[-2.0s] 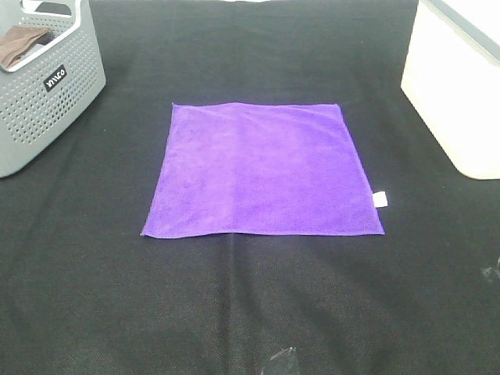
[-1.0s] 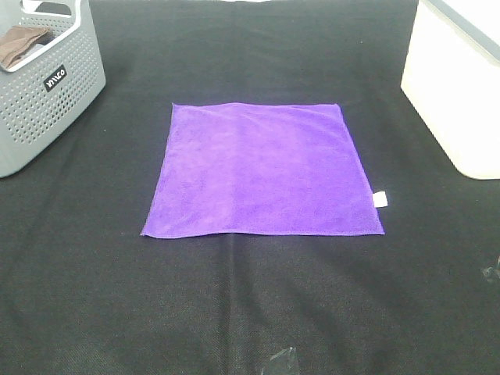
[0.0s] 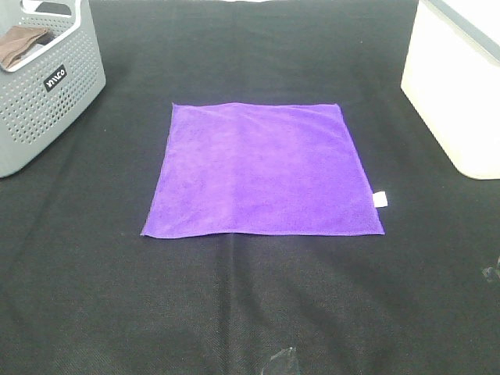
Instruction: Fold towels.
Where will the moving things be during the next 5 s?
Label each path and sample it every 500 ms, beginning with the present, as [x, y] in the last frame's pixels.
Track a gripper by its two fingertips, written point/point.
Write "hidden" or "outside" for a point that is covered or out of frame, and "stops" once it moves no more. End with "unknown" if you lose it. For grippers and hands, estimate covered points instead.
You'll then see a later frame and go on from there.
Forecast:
left gripper: outside outside outside outside outside outside outside [104, 147]/[31, 159] [127, 163]/[61, 178] [149, 180]/[90, 197] [164, 189]/[111, 208]
right gripper: outside outside outside outside outside outside outside [361, 161]/[427, 171] [362, 171]/[420, 185] [363, 180]/[413, 199] [365, 185]/[409, 208]

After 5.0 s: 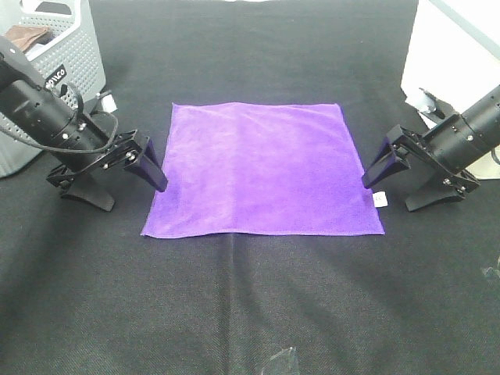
purple towel: [260, 170] [260, 170] [260, 170] [262, 170] [262, 171] [259, 173] [255, 175] [252, 175] [255, 158] [255, 166] [255, 168]
left gripper: [164, 189]/[111, 208] [176, 191]/[124, 210] [219, 197]/[162, 212] [207, 211]/[180, 215] [195, 226]/[184, 224] [181, 210]/[171, 209] [168, 194]/[158, 194] [157, 177]/[148, 177] [180, 138]/[172, 138] [185, 152]/[173, 153] [186, 151]/[155, 156]
right gripper: [365, 185]/[409, 208] [360, 185]/[402, 207] [320, 198]/[359, 204] [334, 208]/[351, 207] [338, 216]/[348, 212] [341, 199]/[350, 196] [343, 182]/[352, 180] [345, 163]/[352, 163] [335, 135]/[343, 134] [330, 151]/[343, 150] [323, 154]/[354, 156]

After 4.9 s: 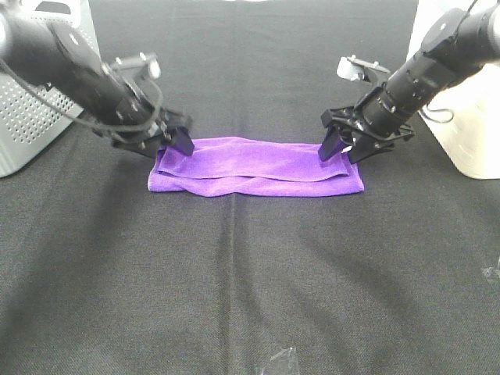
purple towel: [255, 168] [255, 168] [255, 168] [252, 167] [235, 163] [219, 160] [213, 158] [244, 166] [256, 169] [263, 169] [264, 169]
left gripper: [190, 152]/[159, 155] [166, 147]/[130, 159] [175, 160]/[142, 168] [180, 159]/[150, 168] [164, 154]/[142, 159] [148, 148]/[133, 150] [150, 139]/[141, 139] [224, 144]/[215, 144] [280, 152]/[267, 152] [310, 112]/[276, 116] outside
right gripper: [322, 159]/[352, 161] [333, 125]/[366, 129] [340, 120]/[373, 125] [340, 121]/[373, 126] [341, 124]/[375, 130] [342, 127]/[376, 135] [344, 124]/[379, 132] [350, 98]/[385, 108] [354, 85]/[391, 96] [359, 81]/[397, 90] outside

